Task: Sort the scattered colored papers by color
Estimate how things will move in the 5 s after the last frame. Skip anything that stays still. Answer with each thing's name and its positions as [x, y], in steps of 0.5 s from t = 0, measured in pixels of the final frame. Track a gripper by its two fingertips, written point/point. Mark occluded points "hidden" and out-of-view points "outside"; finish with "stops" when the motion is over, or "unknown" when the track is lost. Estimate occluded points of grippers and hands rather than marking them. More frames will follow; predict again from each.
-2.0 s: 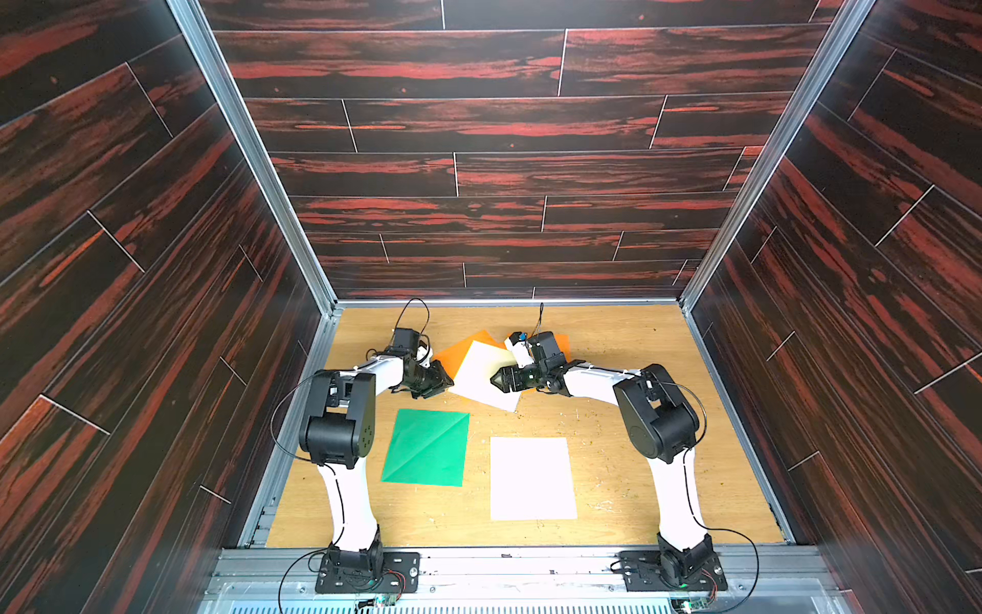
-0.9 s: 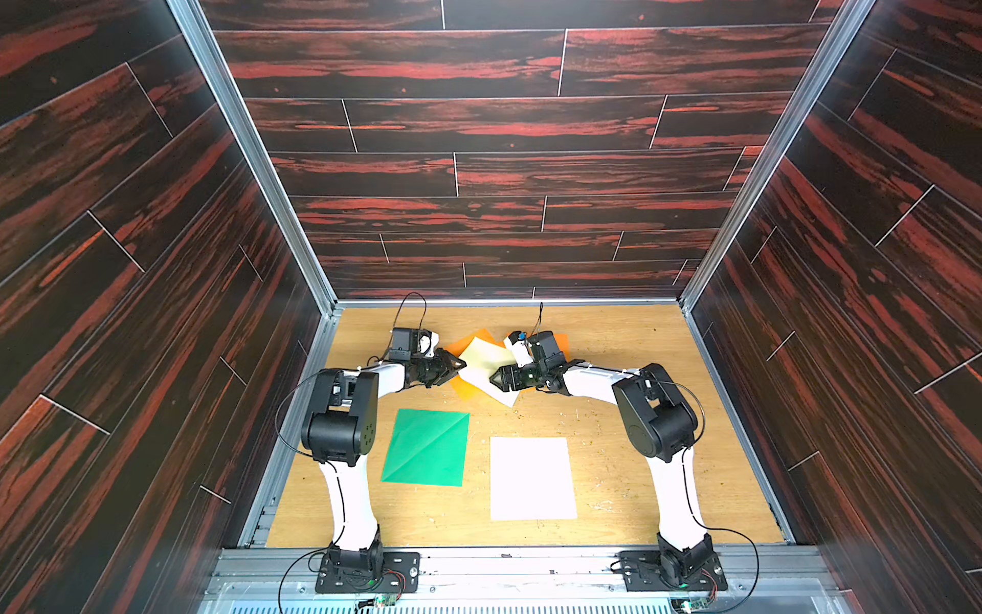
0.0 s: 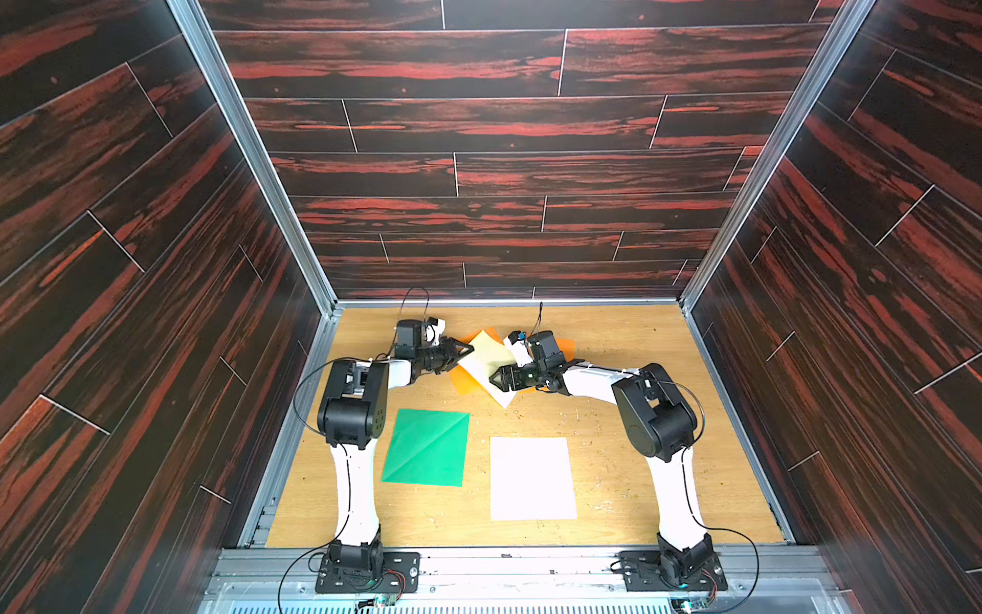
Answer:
white paper sheet: [493, 368] [491, 370] [491, 371] [490, 373] [489, 373] [490, 373] [492, 365] [508, 364] [533, 366] [540, 400] [547, 426]
robot's left gripper: [468, 354]/[473, 348] [470, 357]/[475, 351] [472, 360]/[474, 359] [470, 368]/[471, 368] [468, 366]/[473, 363] [471, 370]/[471, 370] [472, 372]/[472, 372] [485, 325]/[485, 325] [527, 336]/[528, 336] [536, 411]/[537, 411] [531, 439]/[531, 439]
robot's right gripper: [491, 381]/[510, 377] [491, 381]/[510, 377] [491, 381]/[510, 377] [491, 381]/[510, 376] [490, 381]/[509, 376] [490, 382]/[509, 376] [494, 388]/[514, 383] [509, 362]/[532, 354] [529, 358]/[556, 350] [558, 340]/[589, 333] [551, 346]/[582, 340]

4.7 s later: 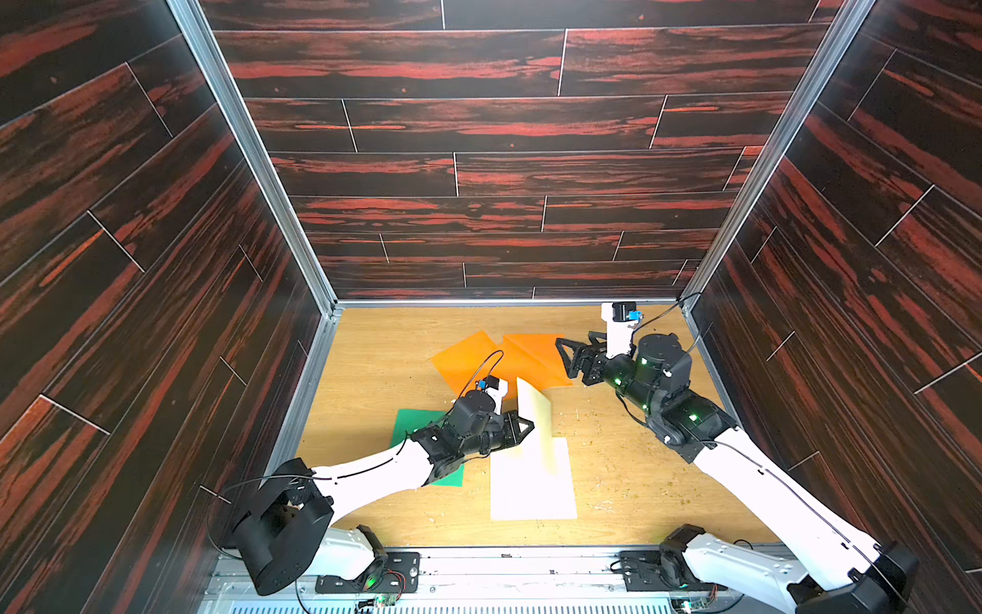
white paper sheet: [537, 425] [553, 426] [561, 442] [553, 467] [542, 472] [536, 475] stops
robot's left gripper: [532, 425]/[532, 425] [543, 439]/[543, 439] [554, 444]/[554, 444] [536, 465]/[537, 465] [522, 469]/[523, 469] [510, 474]/[510, 474] [504, 478]/[504, 478] [503, 477]/[503, 477] [497, 477]/[507, 475] [498, 478]/[509, 475] [486, 474]/[497, 472]
robot's right gripper: [557, 341]/[588, 335] [548, 350]/[579, 344] [549, 350]/[580, 344] [550, 349]/[581, 344] [548, 352]/[579, 347] [545, 355]/[576, 349] [544, 355]/[575, 350] [542, 357]/[572, 352] [538, 359]/[568, 353] stops

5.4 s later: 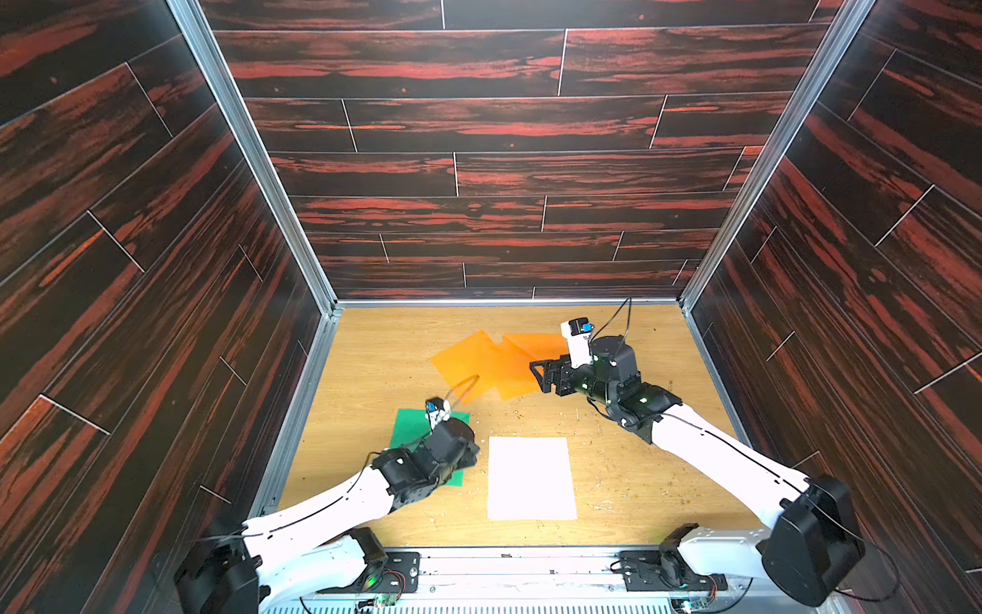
creased orange paper: [537, 359] [537, 359] [537, 359] [535, 359] [532, 357] [528, 356] [528, 356] [530, 352] [547, 349] [594, 365] [604, 397]
robot's left gripper: [457, 443]/[472, 439] [449, 366]/[465, 358] [491, 341]/[503, 334] [496, 350]/[506, 343] [496, 356]/[506, 350] [500, 358]/[511, 351] [511, 354]/[513, 353] [512, 353]/[512, 353] [539, 341]/[539, 341] [609, 356]/[610, 356] [586, 398]/[587, 398]
robot's right gripper: [530, 365]/[559, 359] [515, 335]/[541, 332] [531, 354]/[553, 355] [530, 361]/[552, 363] [527, 361]/[548, 362] [522, 364]/[543, 364] [522, 364]/[543, 364] [529, 372]/[554, 371] [557, 325]/[588, 323] [574, 327]/[606, 323] [581, 327]/[613, 322]

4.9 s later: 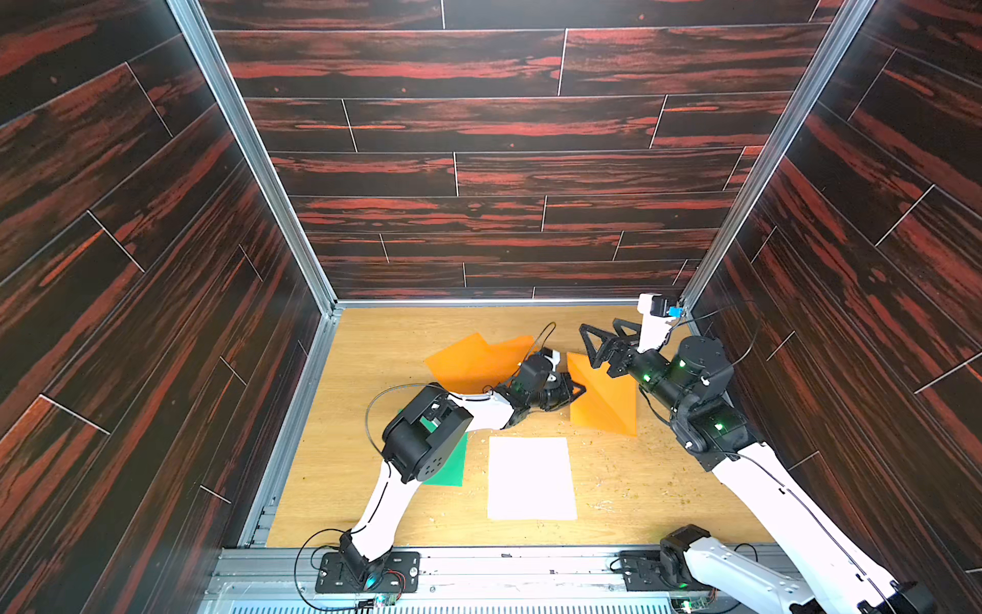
creased orange paper: [603, 394] [610, 408] [617, 421] stops
robot's left gripper: [586, 391]/[586, 390] [601, 420]/[602, 420] [594, 422]/[599, 420] [586, 422]/[596, 418] [556, 416]/[569, 414] [454, 372]/[466, 365] [435, 376]/[444, 367] [430, 381]/[437, 371] [434, 383]/[442, 374] [443, 373]/[451, 365] [451, 367]/[456, 358]
robot's right gripper: [581, 327]/[612, 322] [581, 328]/[612, 323] [579, 330]/[609, 325] [577, 330]/[608, 325] [572, 331]/[602, 328] [520, 339]/[545, 336] [486, 356]/[508, 351] [479, 371]/[500, 365] stops

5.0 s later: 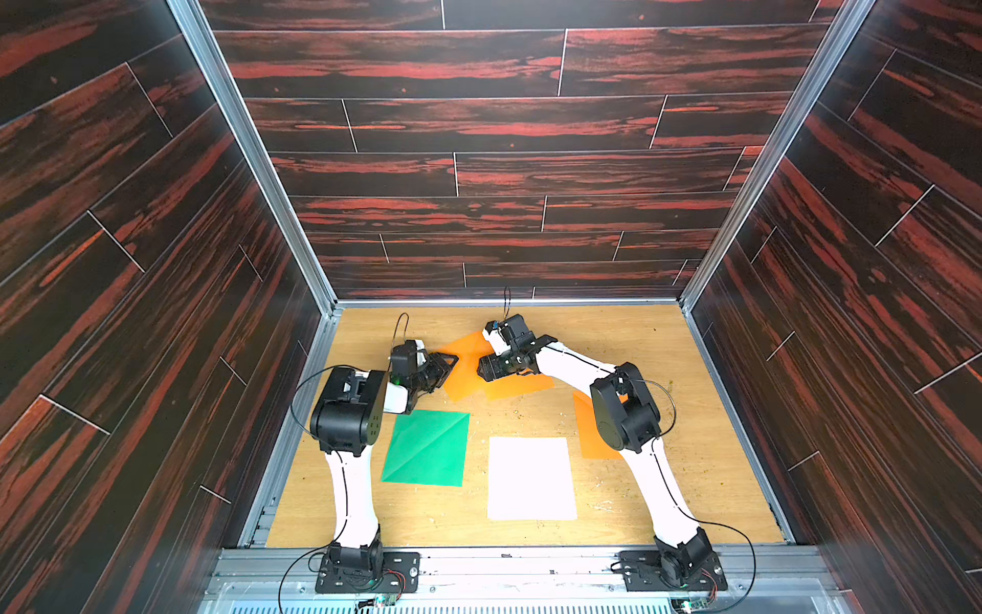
robot's left gripper: [451, 367]/[456, 358] [432, 364]/[442, 355] [431, 372]/[441, 365] [430, 385]/[441, 378] [438, 375]/[448, 368] [455, 366]/[463, 358] [456, 364]/[461, 354] [453, 366]/[457, 356] [452, 360]/[455, 351] [448, 368]/[452, 359] [445, 369]/[448, 360]

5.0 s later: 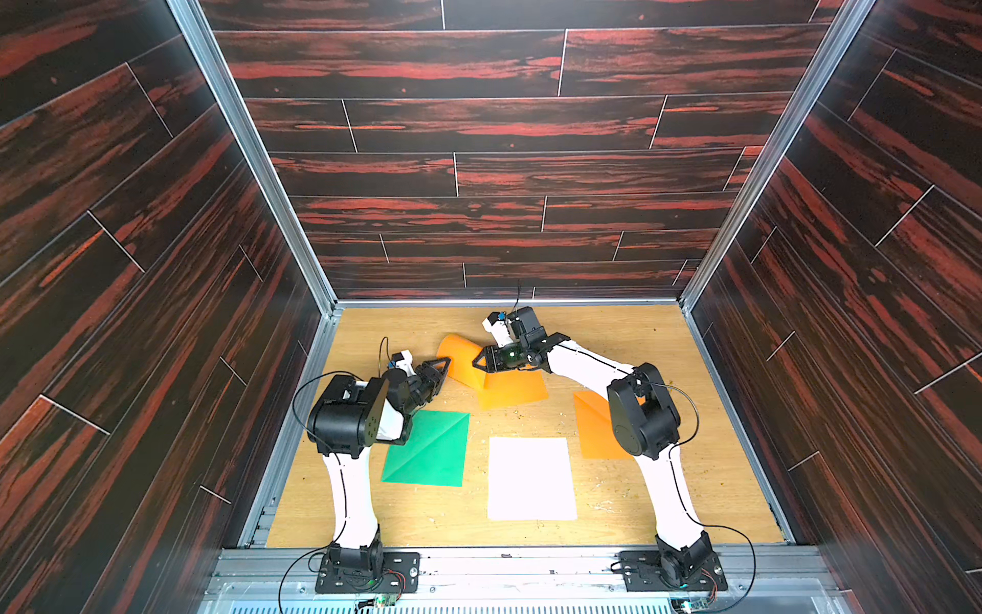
robot's right gripper: [474, 363]/[486, 361] [471, 363]/[481, 364] [471, 363]/[480, 365] [471, 363]/[480, 366] [471, 362]/[479, 365] [473, 362]/[480, 366] [473, 364]/[479, 369] [473, 368]/[479, 372] [473, 370]/[479, 374] [471, 373]/[478, 377] [472, 380]/[478, 384]

